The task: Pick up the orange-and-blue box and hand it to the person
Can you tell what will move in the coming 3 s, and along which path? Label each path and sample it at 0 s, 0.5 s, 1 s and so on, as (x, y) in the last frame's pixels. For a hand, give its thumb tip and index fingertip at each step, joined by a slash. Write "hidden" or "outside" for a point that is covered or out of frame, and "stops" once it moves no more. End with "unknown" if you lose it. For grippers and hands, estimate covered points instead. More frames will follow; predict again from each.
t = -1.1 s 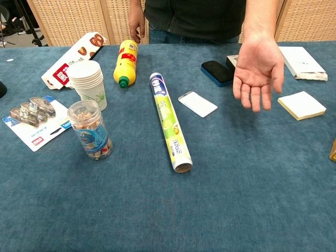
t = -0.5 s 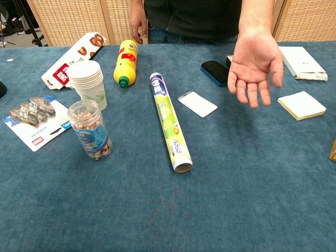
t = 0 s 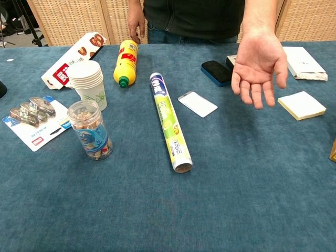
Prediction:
orange-and-blue box: (335, 143) (335, 131) (335, 99) (311, 51) (284, 57) (268, 40) (271, 43)
black five-fingered robot hand: outside outside outside (335, 46)/(326, 29) (291, 48)/(280, 32) (265, 45)/(259, 14) (326, 33)/(335, 11)
human hand on the right: (282, 88)/(271, 106) (281, 88)/(270, 106) (280, 86)/(269, 104) (282, 81)/(272, 101) (277, 76)/(267, 98) (280, 54)/(272, 80) (281, 55)/(276, 80)

